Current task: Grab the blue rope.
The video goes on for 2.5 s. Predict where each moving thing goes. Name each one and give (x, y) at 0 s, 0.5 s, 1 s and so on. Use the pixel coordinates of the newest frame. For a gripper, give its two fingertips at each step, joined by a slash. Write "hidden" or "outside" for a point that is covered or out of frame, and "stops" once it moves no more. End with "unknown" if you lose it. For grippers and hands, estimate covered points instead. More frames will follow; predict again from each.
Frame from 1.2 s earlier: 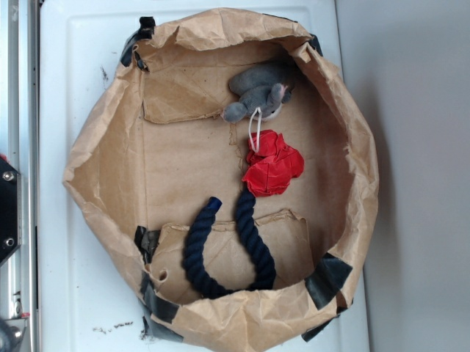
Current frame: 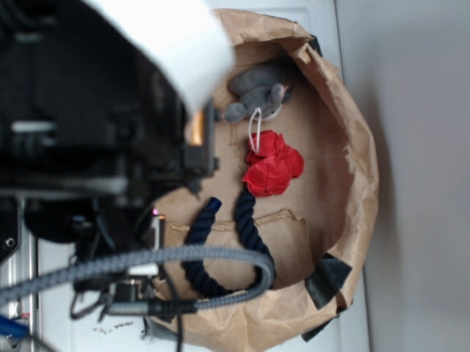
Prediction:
dark blue rope: (230, 248) (230, 248) hidden hidden hidden (253, 243)
red crumpled paper: (272, 164) (272, 164) (272, 164) (285, 164) (288, 156) (288, 149)
black robot gripper: (151, 202)/(151, 125) (224, 196)/(224, 128) (244, 229)/(248, 172) (260, 259)/(275, 211) (266, 260)/(282, 220) (268, 257)/(281, 224)

